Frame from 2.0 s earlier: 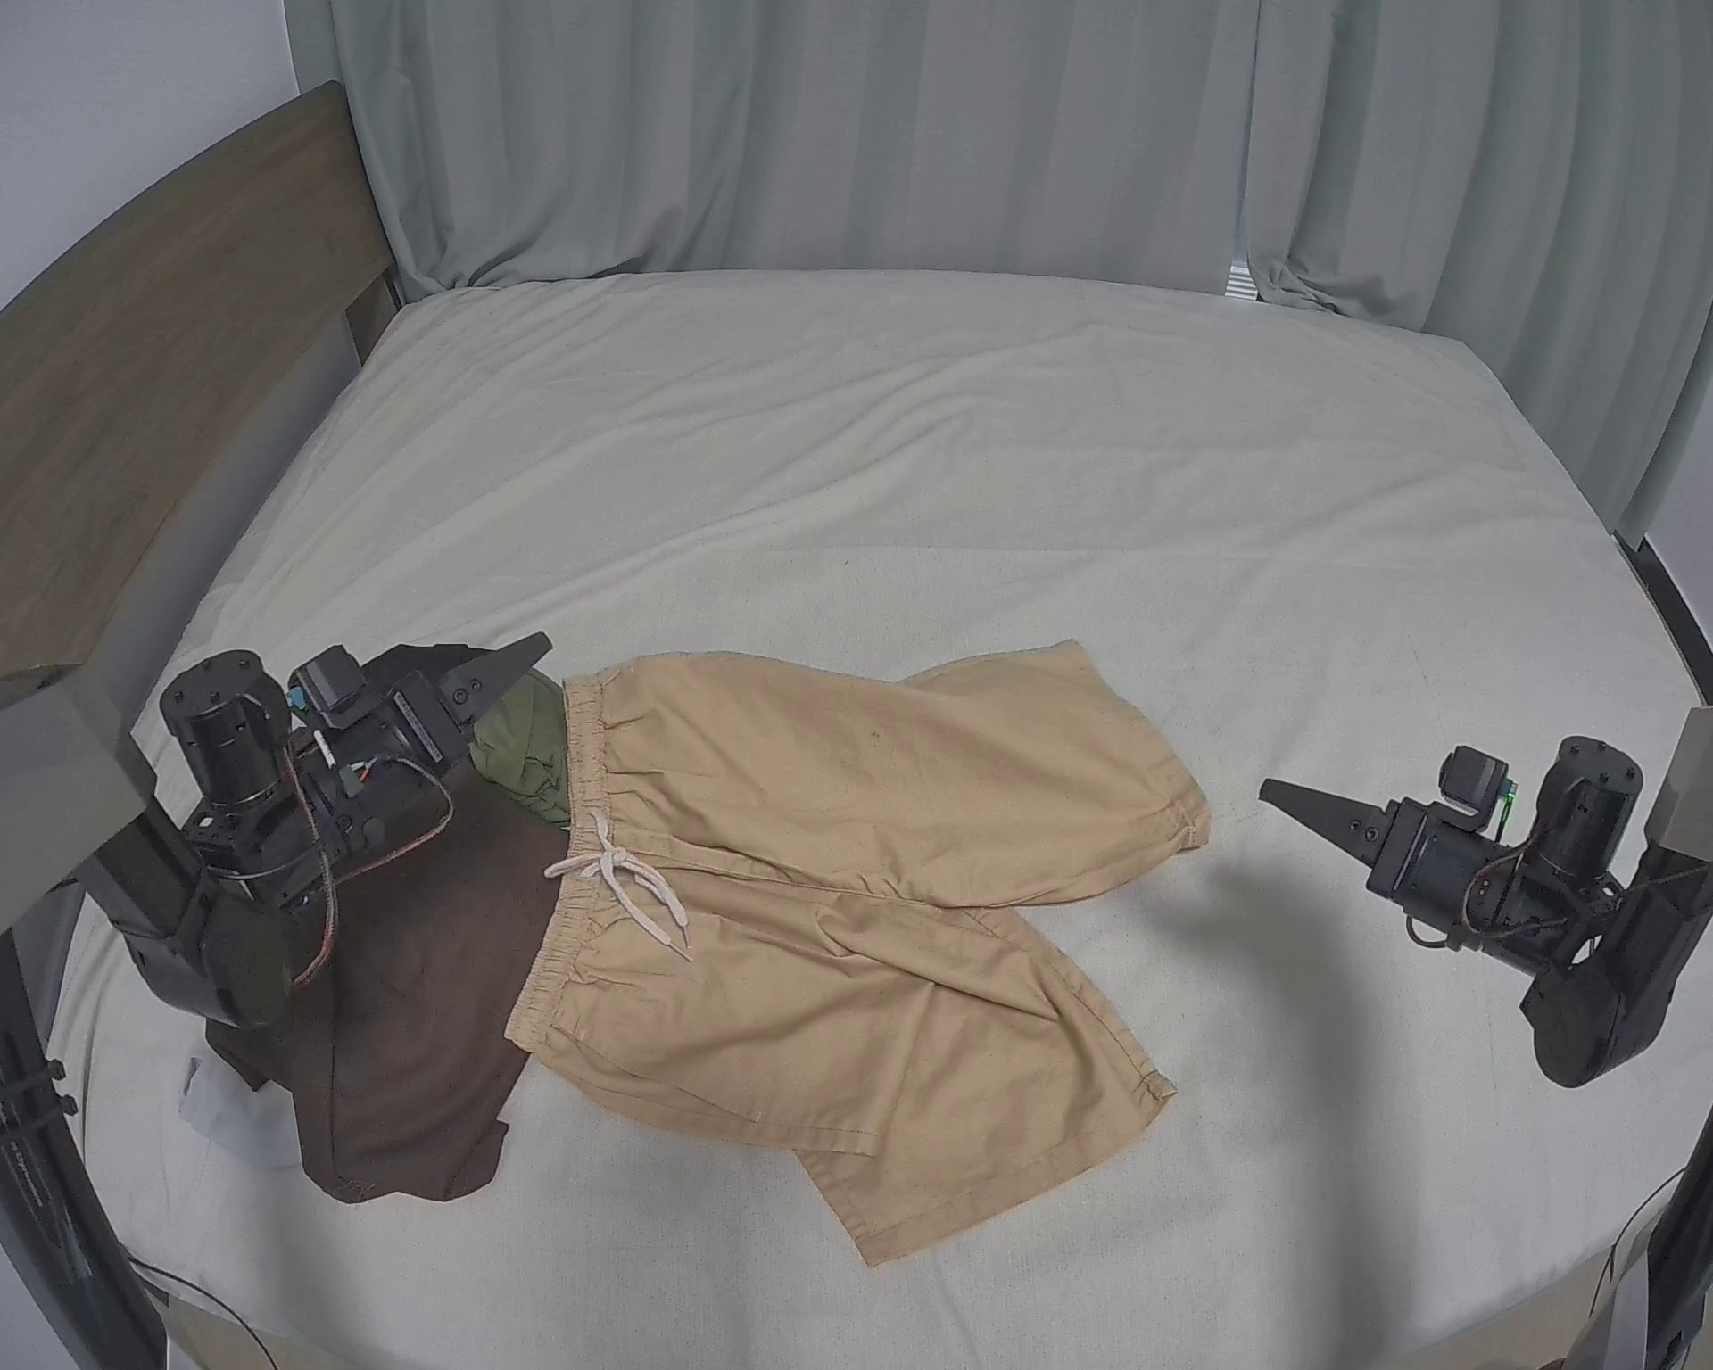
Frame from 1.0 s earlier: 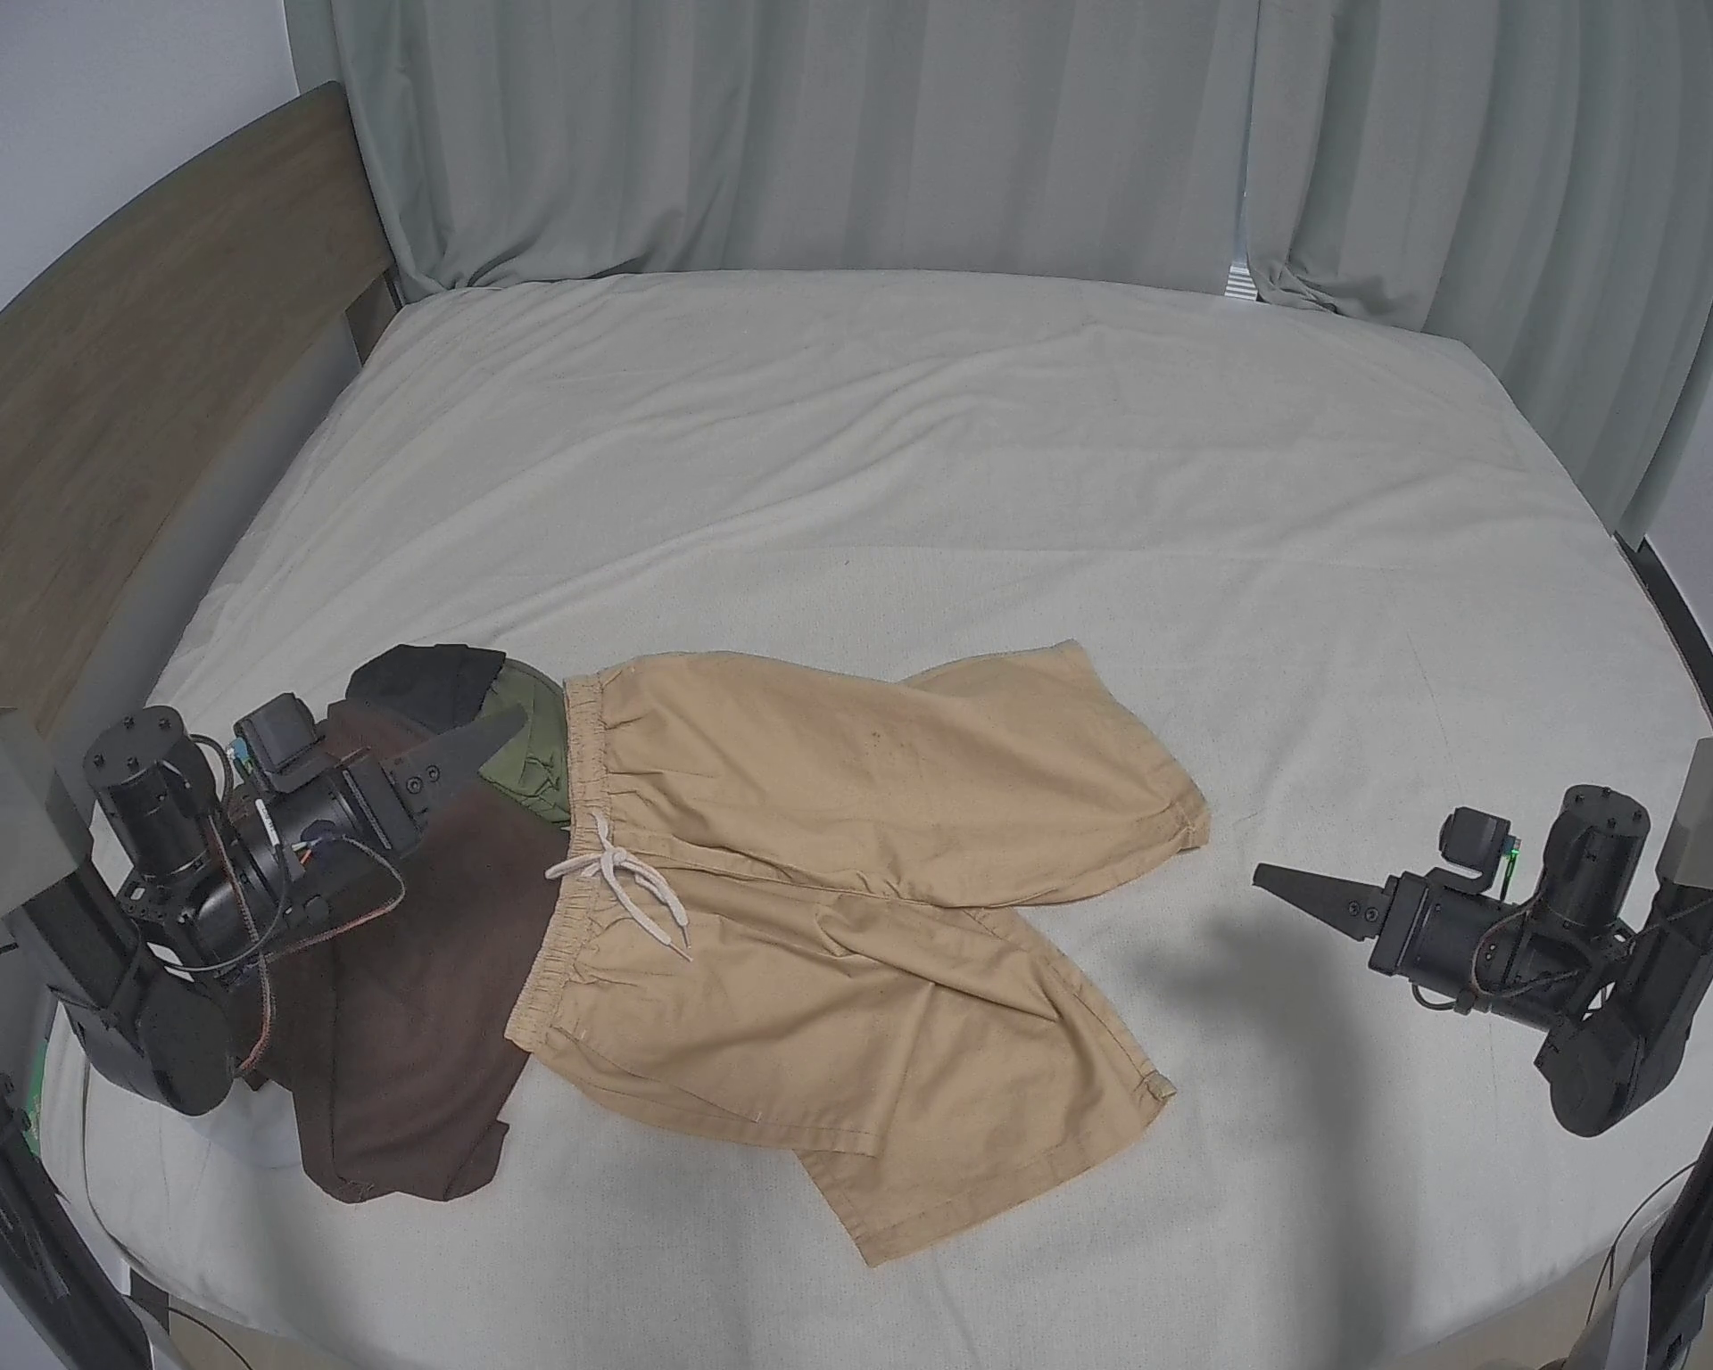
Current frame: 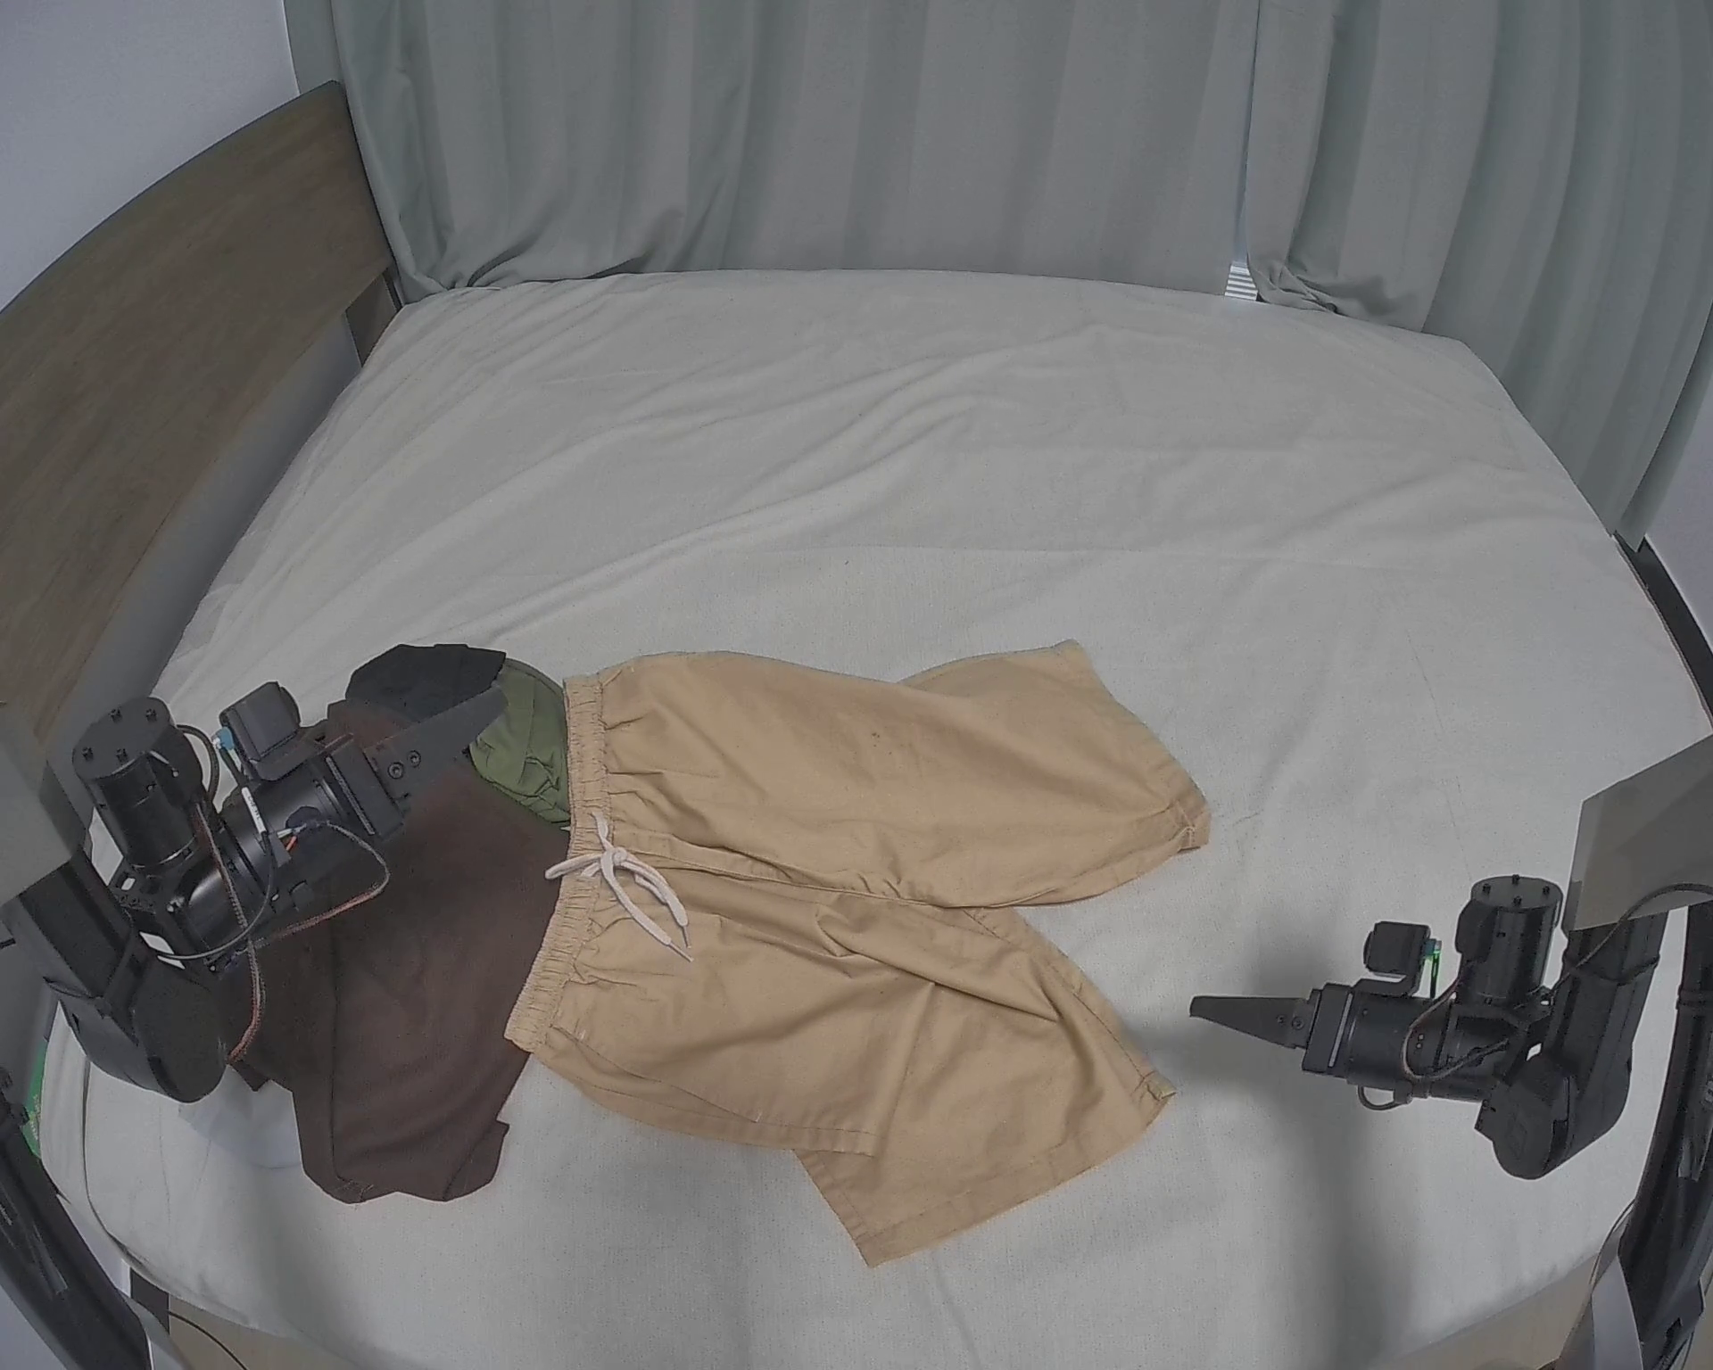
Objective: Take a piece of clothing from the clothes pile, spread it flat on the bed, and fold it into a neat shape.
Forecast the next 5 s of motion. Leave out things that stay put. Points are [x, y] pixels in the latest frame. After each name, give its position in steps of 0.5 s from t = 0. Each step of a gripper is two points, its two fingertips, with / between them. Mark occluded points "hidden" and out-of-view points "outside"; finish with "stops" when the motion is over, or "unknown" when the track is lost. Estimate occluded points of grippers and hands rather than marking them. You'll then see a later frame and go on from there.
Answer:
robot's left gripper: [440, 719]/[494, 698] [441, 724]/[495, 703] [444, 726]/[499, 706] [446, 727]/[501, 707] [450, 730]/[505, 711] [453, 730]/[508, 710] [459, 732]/[514, 713] [463, 734]/[519, 715] [465, 738]/[521, 720] [469, 757]/[524, 741] [475, 810]/[528, 792]
robot's right gripper: [1199, 996]/[1246, 1009] [1149, 1057]/[1205, 1069] [1118, 1075]/[1178, 1084] [1138, 1083]/[1142, 1083] [1177, 1024]/[1180, 1025] [1192, 941]/[1196, 941] [1205, 855]/[1208, 857] [1208, 793]/[1211, 794] [1185, 793]/[1229, 806] [1220, 888]/[1285, 889] [1229, 913]/[1293, 897]

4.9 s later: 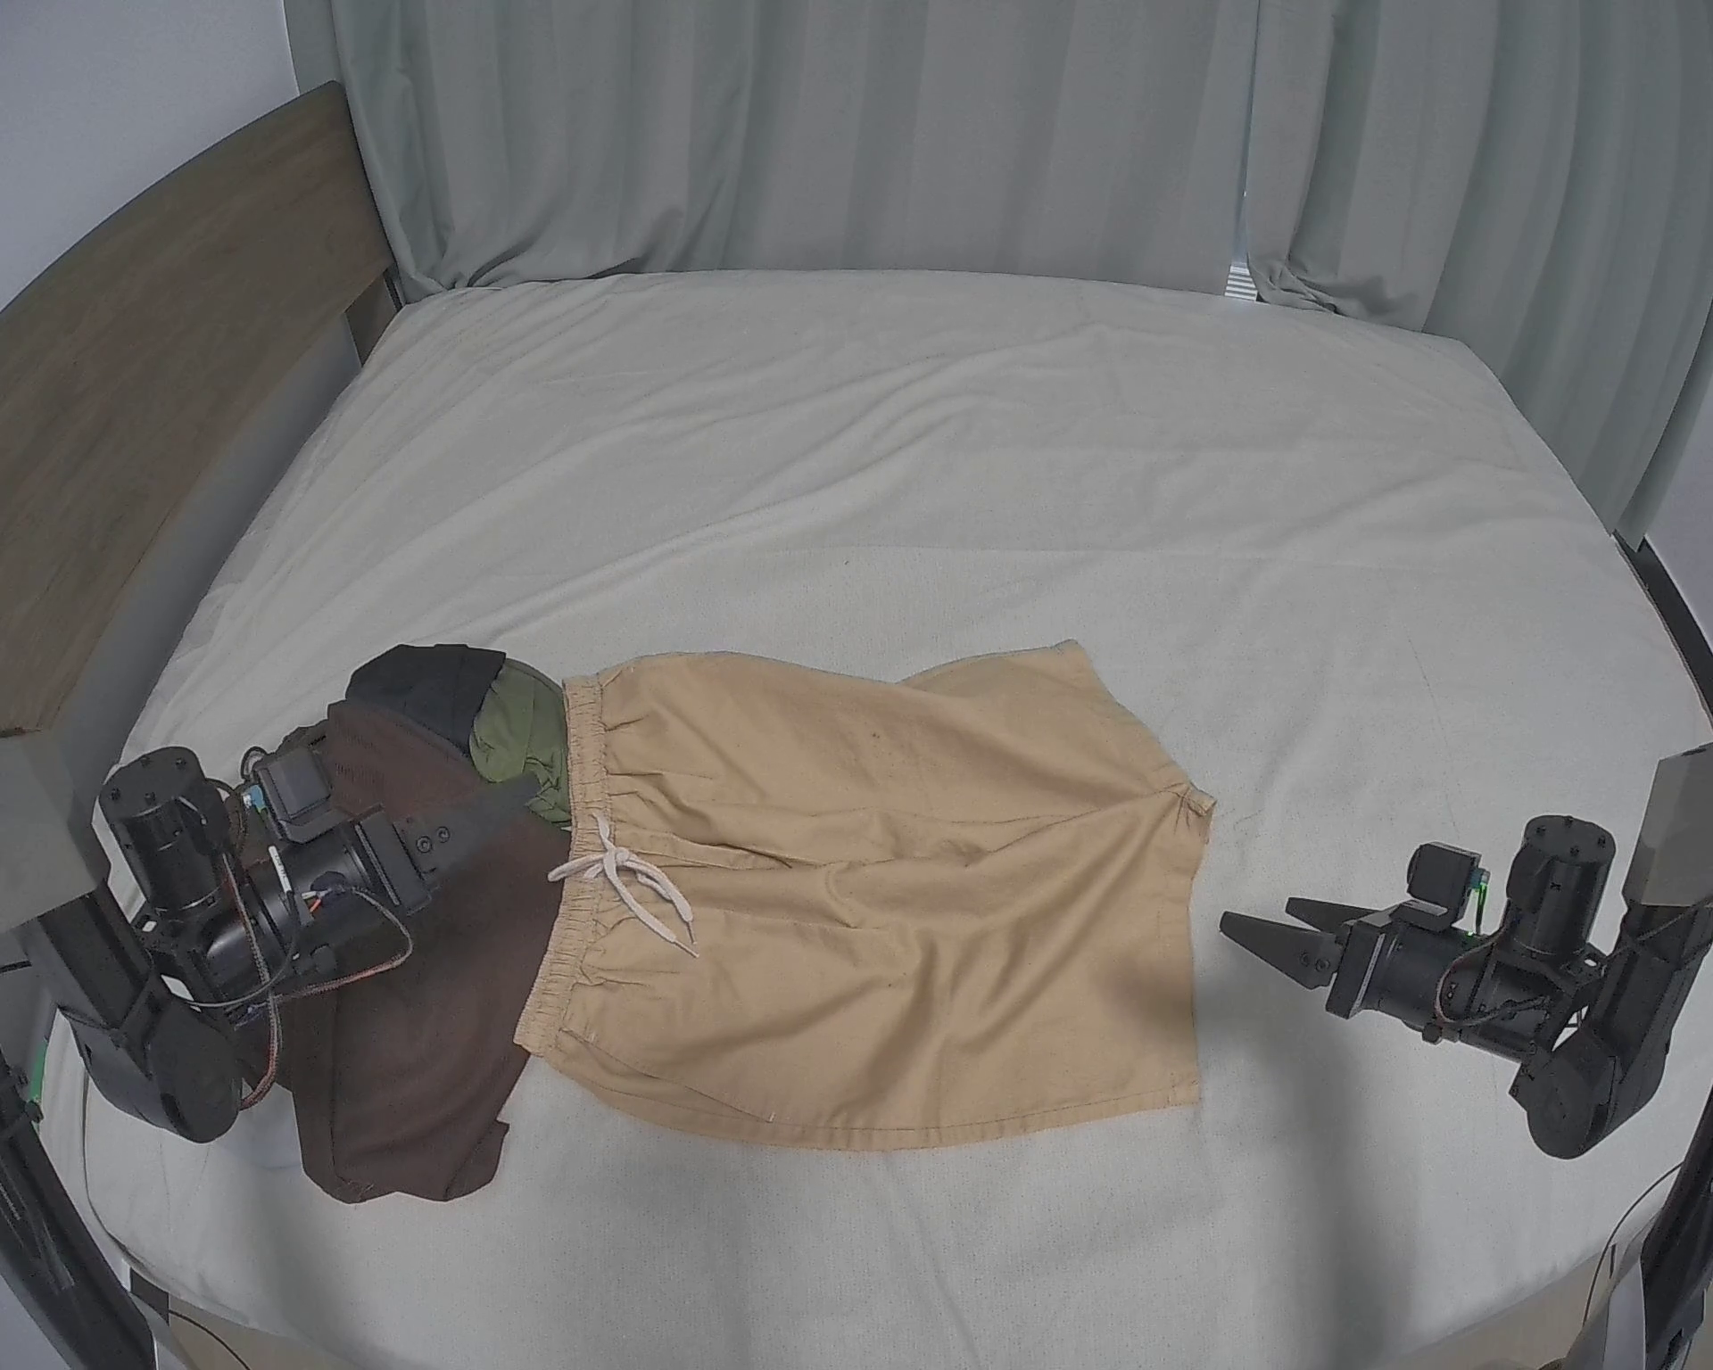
robot's left gripper: [474, 796]/[527, 779] [476, 867]/[530, 845] [490, 952]/[547, 932] [499, 1001]/[559, 985] [519, 1029]/[580, 1014] [555, 1032]/[570, 1028] [561, 1023]/[566, 1022] stops
robot's right gripper: [1228, 914]/[1293, 899] [1229, 909]/[1294, 893] [1227, 914]/[1292, 899] [1224, 919]/[1288, 905] [1222, 921]/[1287, 906] [1222, 929]/[1287, 915] [1208, 1030]/[1273, 1018] [1168, 1094]/[1233, 1083] [1128, 1091]/[1194, 1078] [1142, 1093]/[1161, 1089] [1165, 1095]/[1169, 1095]

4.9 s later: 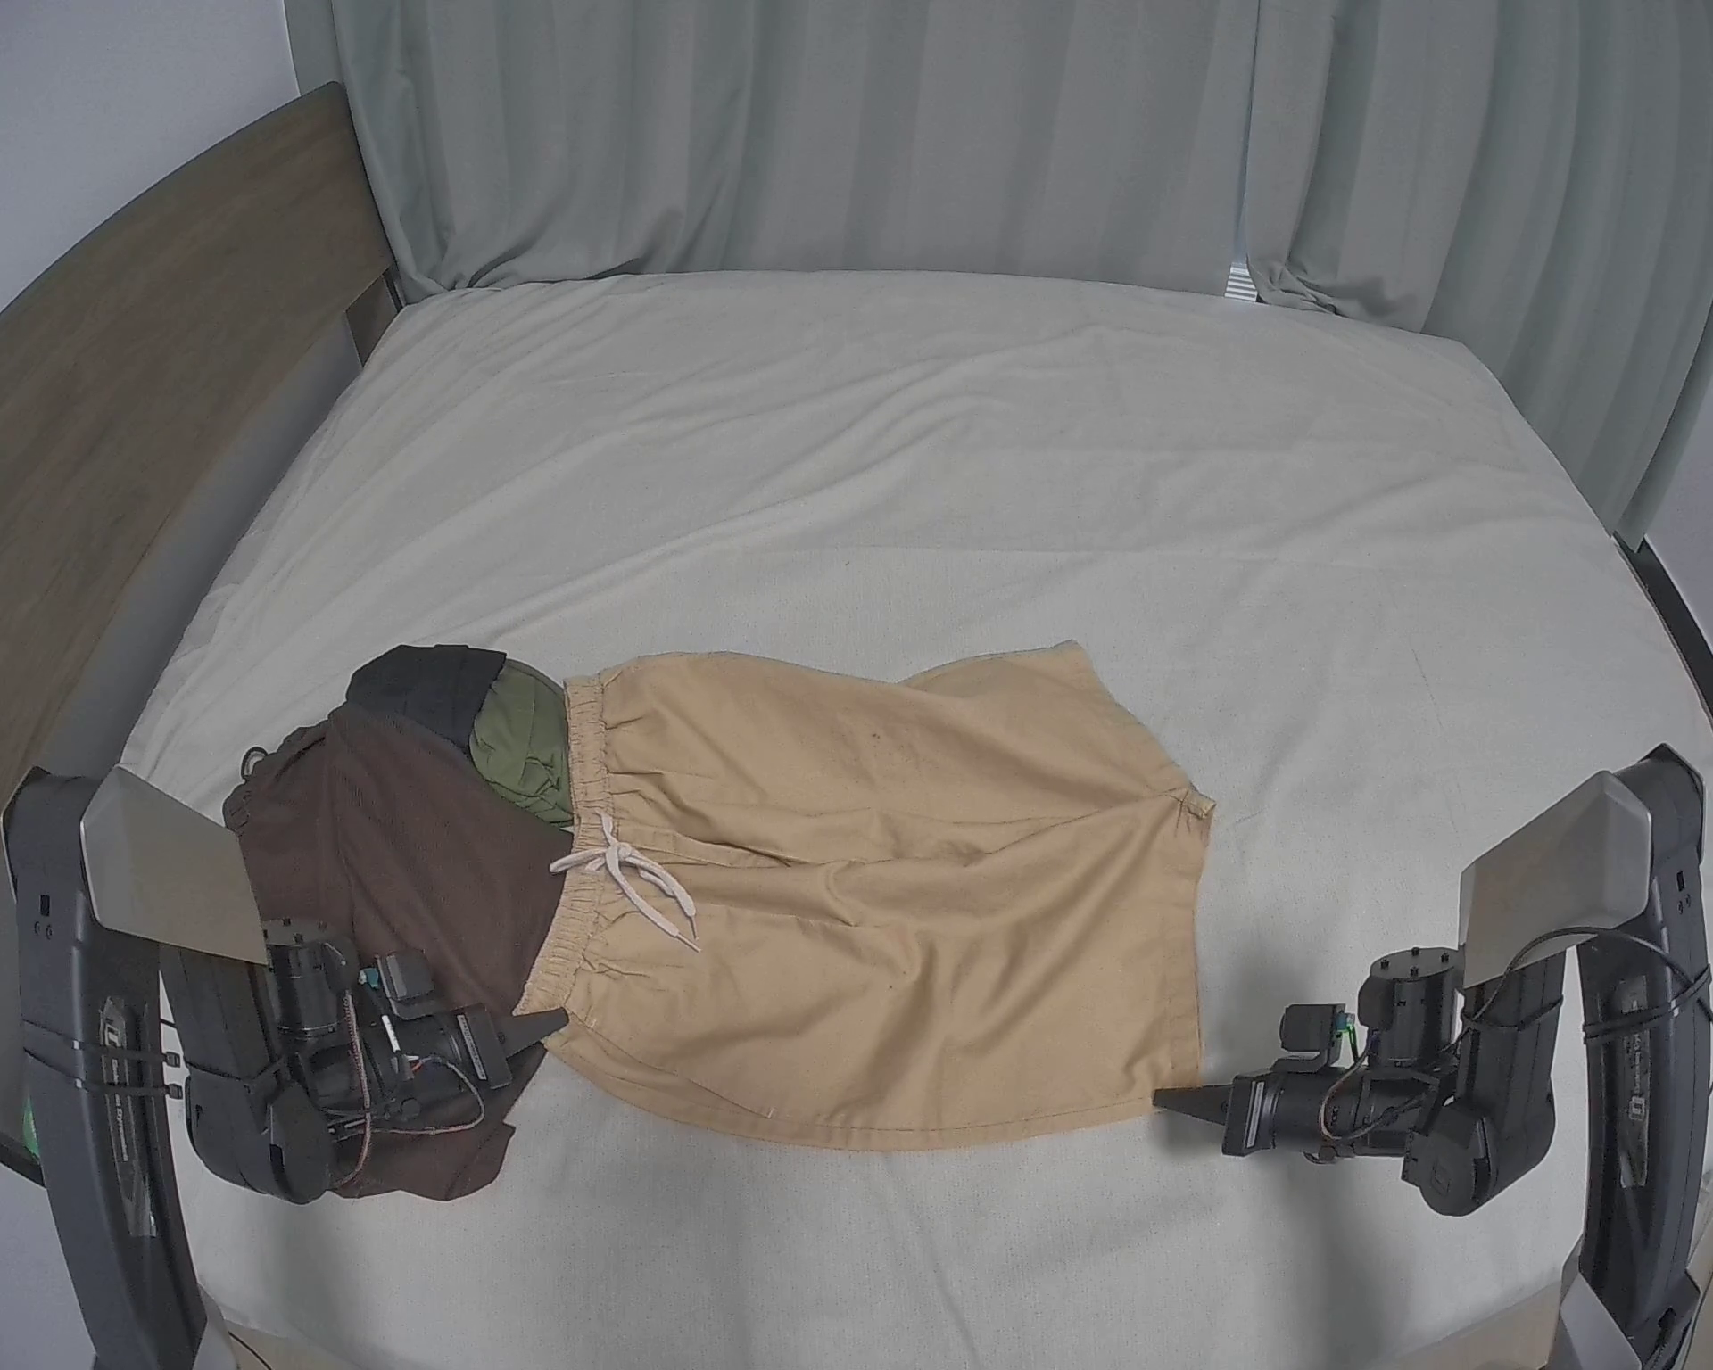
tan drawstring shorts: [870, 899] [886, 915] [897, 942] [898, 951] [899, 960] [899, 963] [892, 938] [885, 914] [881, 894] [885, 869] [893, 852]
robot's left gripper: [557, 1014]/[562, 1013] [567, 1053]/[573, 1053] [565, 1122]/[571, 1124] [556, 1168]/[562, 1170] [552, 1183]/[557, 1187] [546, 1152]/[550, 1155] [561, 1036]/[565, 1037] [563, 998]/[567, 999] [556, 959]/[560, 960] [547, 917]/[552, 917] [543, 892]/[548, 891]
robot's right gripper: [1160, 1090]/[1164, 1090] [1186, 1134]/[1191, 1133] [1209, 1156]/[1214, 1154] [1223, 1185]/[1227, 1184] [1238, 1186]/[1242, 1184] [1246, 1136]/[1251, 1133] [1257, 1026]/[1261, 1025] [1248, 999]/[1252, 998] [1246, 950]/[1250, 950] [1249, 876]/[1252, 876] [1247, 813]/[1250, 813]

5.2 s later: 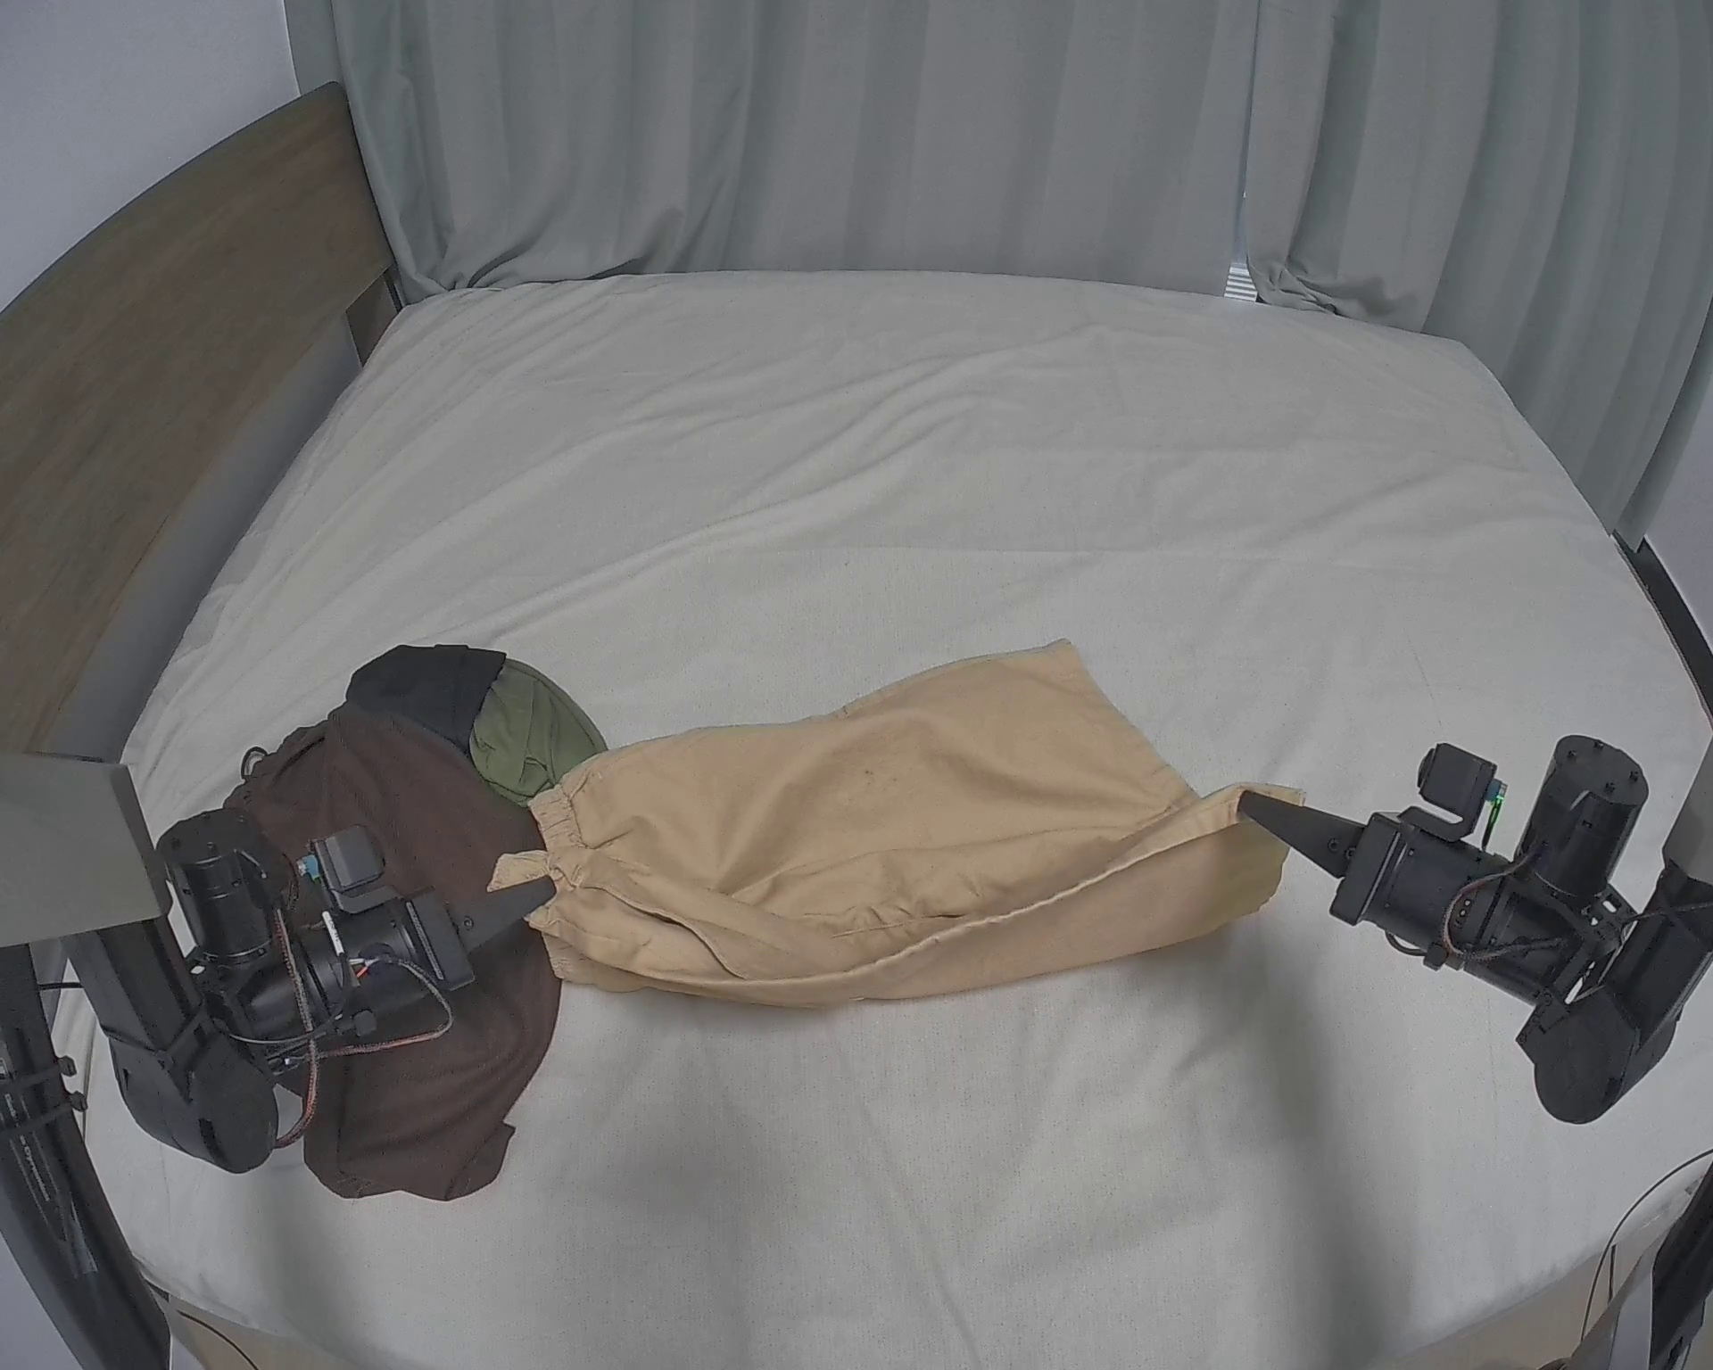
tan drawstring shorts: [897, 846] [899, 832] [901, 820] [903, 810] [905, 807] [904, 810] [901, 805] [896, 803] [890, 805] [881, 800] [873, 789]
robot's left gripper: [541, 885]/[546, 884] [535, 864]/[540, 863] [531, 858]/[535, 857] [528, 855]/[533, 854] [530, 837]/[533, 835] [557, 845]/[561, 843] [556, 827]/[561, 824] [555, 809]/[559, 806] [539, 799]/[543, 795] [508, 812]/[563, 770] [503, 810]/[558, 767]
robot's right gripper: [1249, 794]/[1252, 794] [1247, 757]/[1250, 757] [1244, 725]/[1247, 725] [1247, 658]/[1249, 658] [1233, 640]/[1236, 640] [1228, 637]/[1231, 638] [1191, 608]/[1194, 609] [1165, 605]/[1168, 606] [1150, 613]/[1152, 614] [1124, 608]/[1147, 616] [1124, 606]/[1174, 625]

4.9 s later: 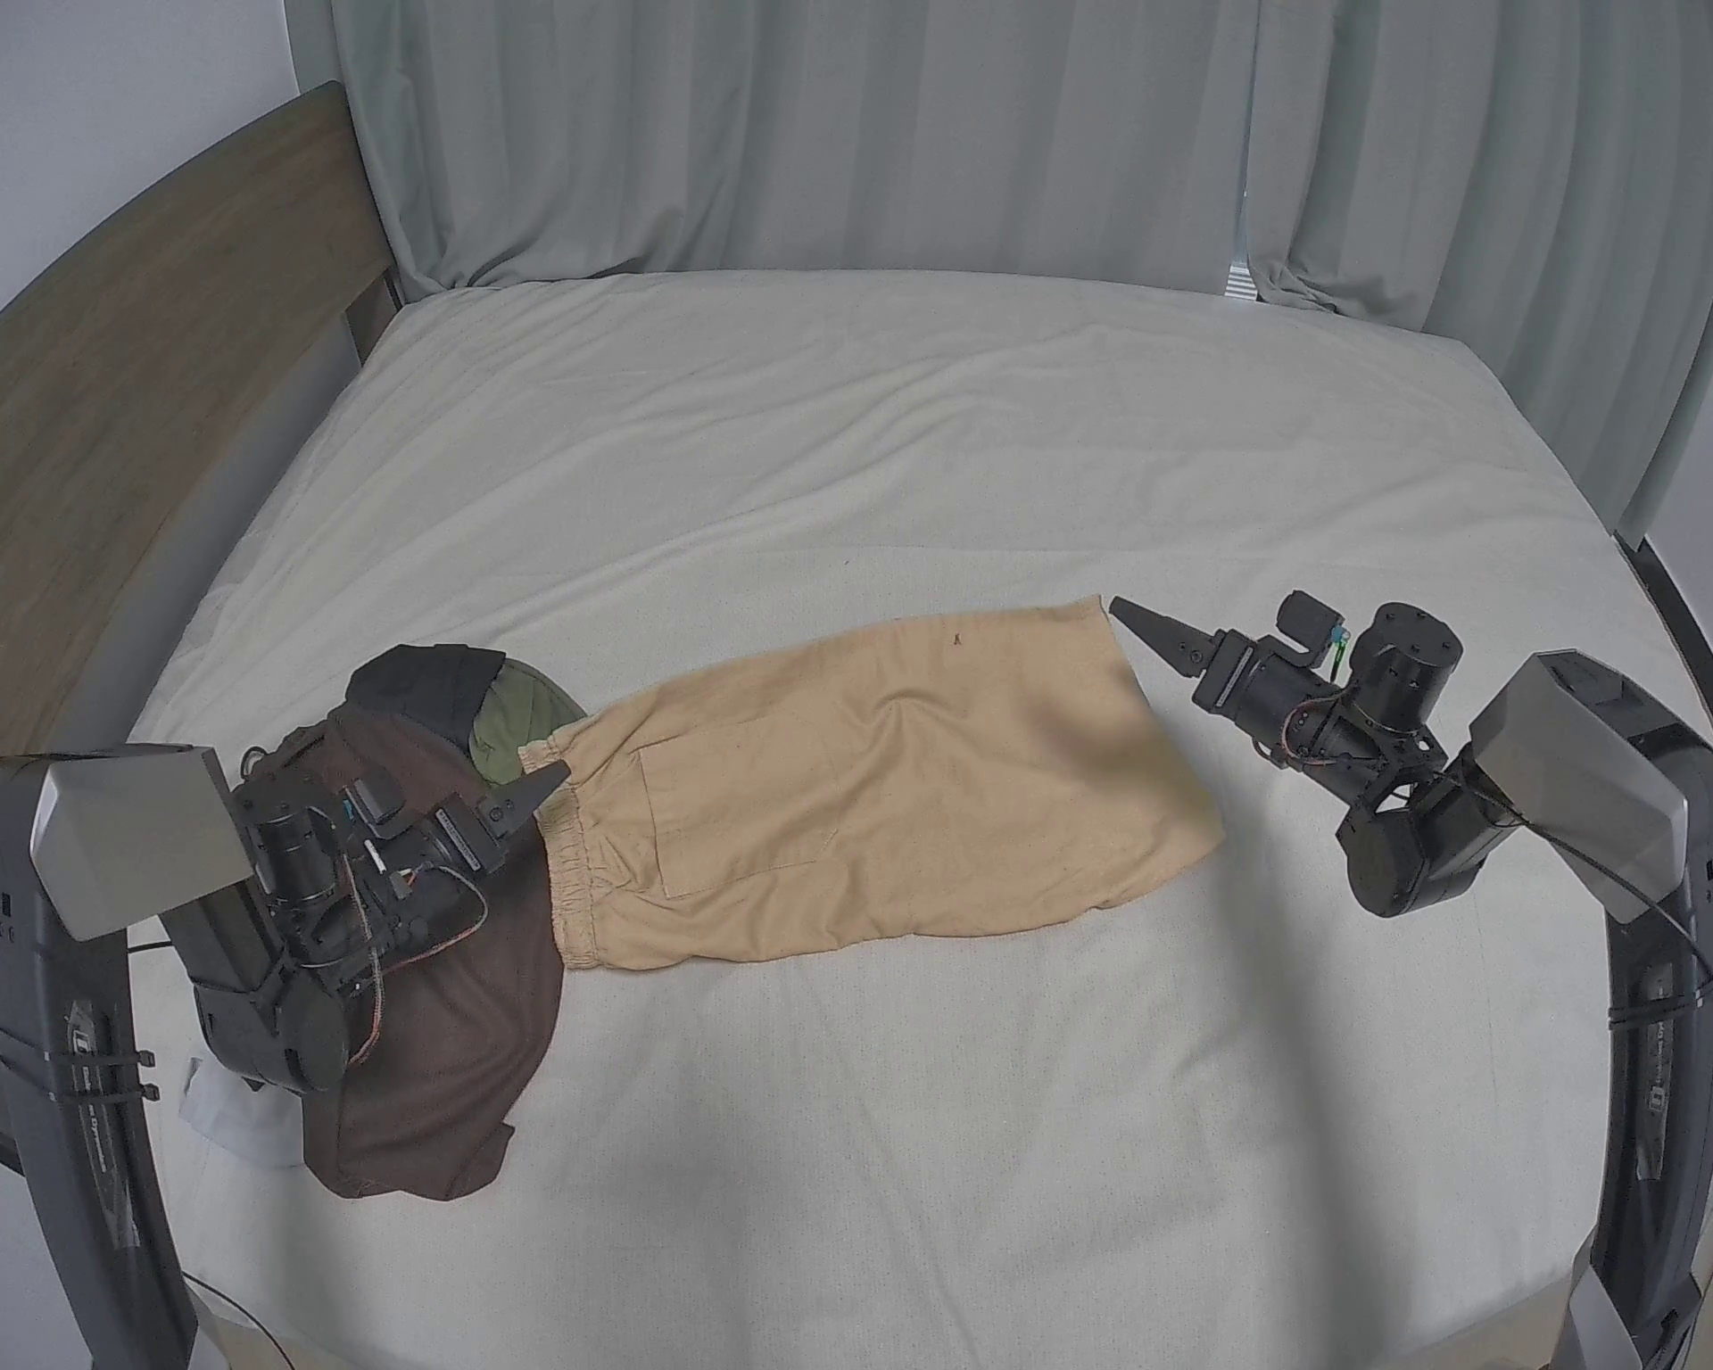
tan drawstring shorts: [873, 789] [873, 789] [873, 789] [873, 789] [873, 789] [873, 789] [873, 791] [873, 793] [873, 794] [901, 837] [937, 889]
robot's left gripper: [504, 811]/[559, 768] [496, 792]/[547, 742] [483, 767]/[534, 716] stops
robot's right gripper: [1120, 601]/[1170, 619] [1147, 676]/[1195, 692] [1142, 748]/[1190, 762] [1096, 820]/[1149, 830] [1064, 870]/[1124, 881] [1054, 901]/[1114, 913] [1029, 888]/[1089, 908] [988, 860]/[1048, 887] [1020, 881]/[1024, 883] [1056, 896]/[1060, 898] [1120, 1001]/[1125, 1002]

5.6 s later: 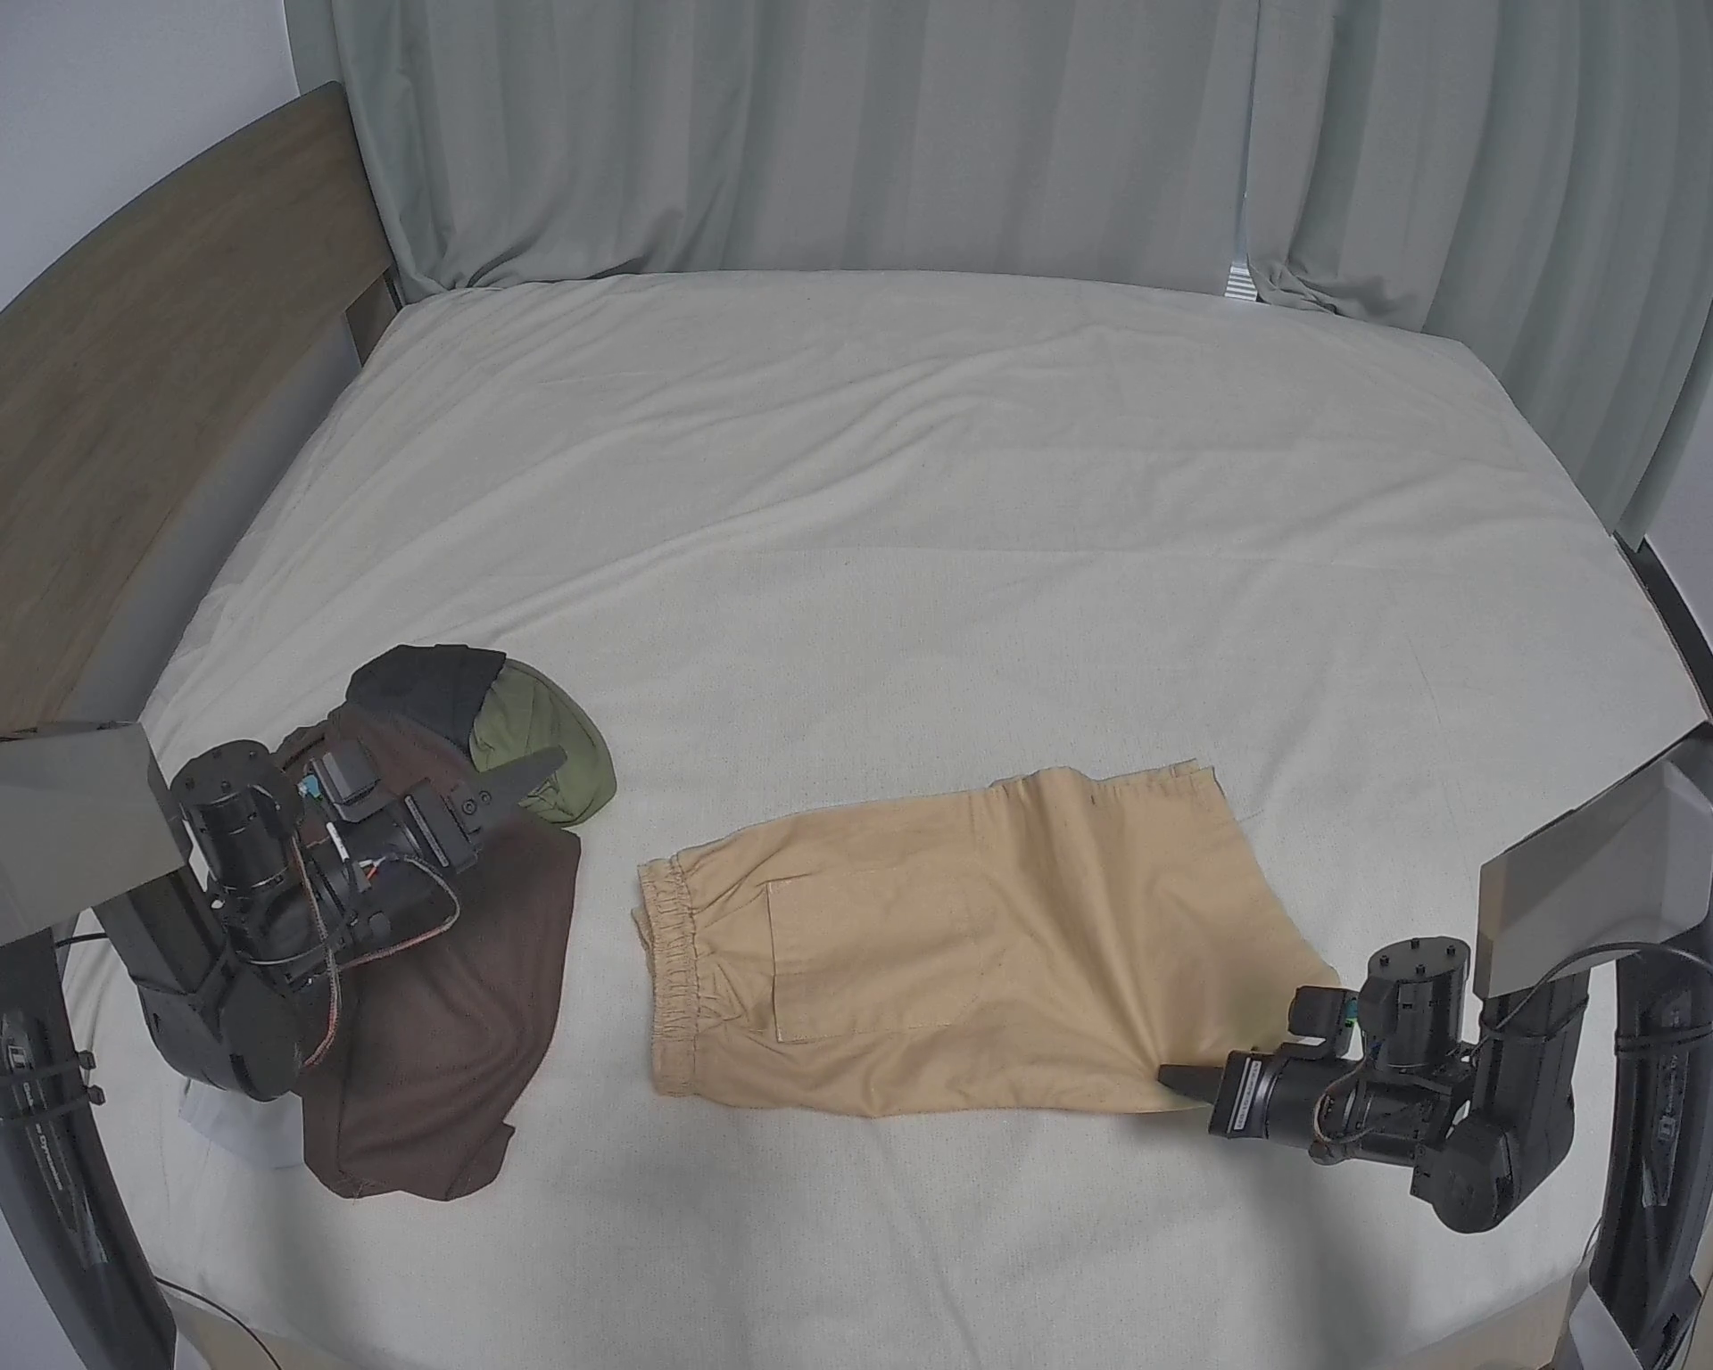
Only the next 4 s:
robot's left gripper: [504, 788]/[556, 753] [531, 837]/[572, 830] [539, 861]/[575, 866] [560, 915]/[593, 924] [608, 984]/[653, 1000] [630, 1010]/[684, 1030] [638, 1012]/[699, 1030] [657, 997]/[729, 1007] [675, 996]/[747, 1000]
robot's right gripper: [1167, 1067]/[1172, 1068] [1124, 1146]/[1207, 1135] [1081, 1152]/[1135, 1097] [1299, 1232]/[1219, 1088] [1385, 1195]/[1304, 1035] [1317, 1017]/[1293, 886] [1279, 897]/[1299, 809] [1249, 863]/[1282, 794] [1239, 874]/[1271, 804]

